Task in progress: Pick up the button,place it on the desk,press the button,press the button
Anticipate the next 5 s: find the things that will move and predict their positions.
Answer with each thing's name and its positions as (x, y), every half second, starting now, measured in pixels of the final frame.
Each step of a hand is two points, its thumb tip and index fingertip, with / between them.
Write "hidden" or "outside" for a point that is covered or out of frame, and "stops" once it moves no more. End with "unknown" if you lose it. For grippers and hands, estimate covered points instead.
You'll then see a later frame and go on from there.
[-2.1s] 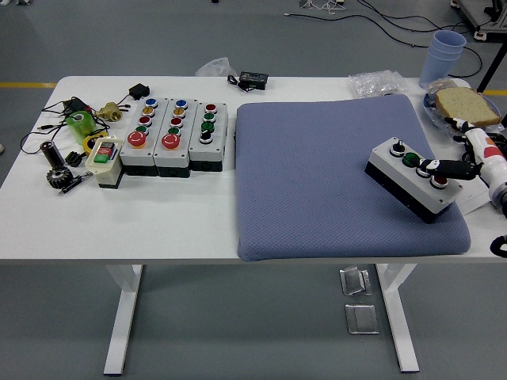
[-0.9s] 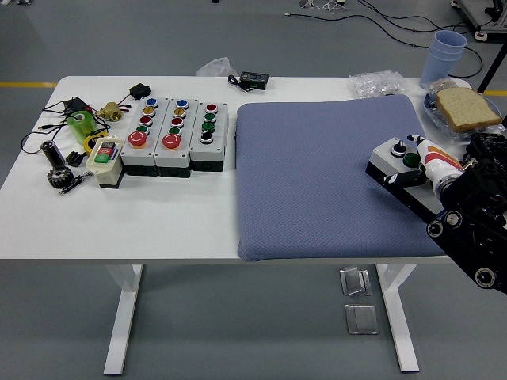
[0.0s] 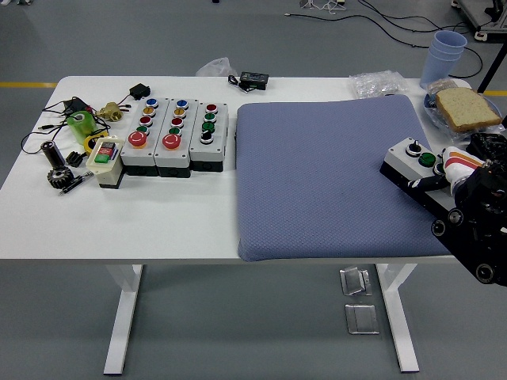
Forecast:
grey four-button control box: (429, 180) (426, 180) (396, 165) (354, 177) (339, 195) (345, 197) (356, 200) (360, 198) stops
five-fingered robot hand: (408, 185)/(437, 155) (407, 186)/(434, 154) (382, 177)/(402, 139) (346, 195)/(351, 148) (334, 215)/(329, 167) (338, 217)/(333, 170) (348, 219)/(344, 173) (353, 219)/(348, 172) (358, 217)/(341, 162) (351, 210)/(335, 154) (350, 197)/(339, 136)

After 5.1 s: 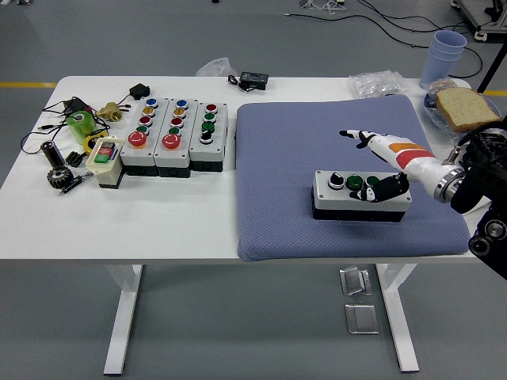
five-fingered robot hand: (349, 195)/(340, 133) (359, 183)/(349, 119) (364, 166)/(367, 110) (384, 144)/(389, 105) (402, 134)/(404, 104) (421, 133)/(423, 106) (406, 152)/(401, 133) (401, 170)/(389, 160) (405, 181)/(391, 176) (407, 183)/(393, 180) (409, 185)/(394, 182)

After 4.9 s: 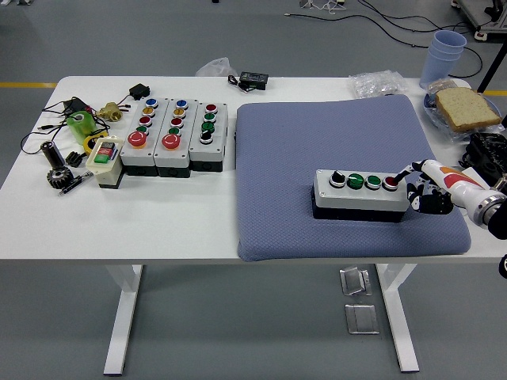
five-fingered robot hand: (409, 184)/(394, 181) (409, 182)/(393, 181) (400, 180)/(383, 178) (391, 180)/(375, 178) (387, 180)/(372, 179) (387, 177)/(372, 177) (408, 142)/(394, 134) (444, 100)/(448, 75) (455, 104)/(460, 87) (444, 110)/(447, 95) (446, 109)/(449, 94)

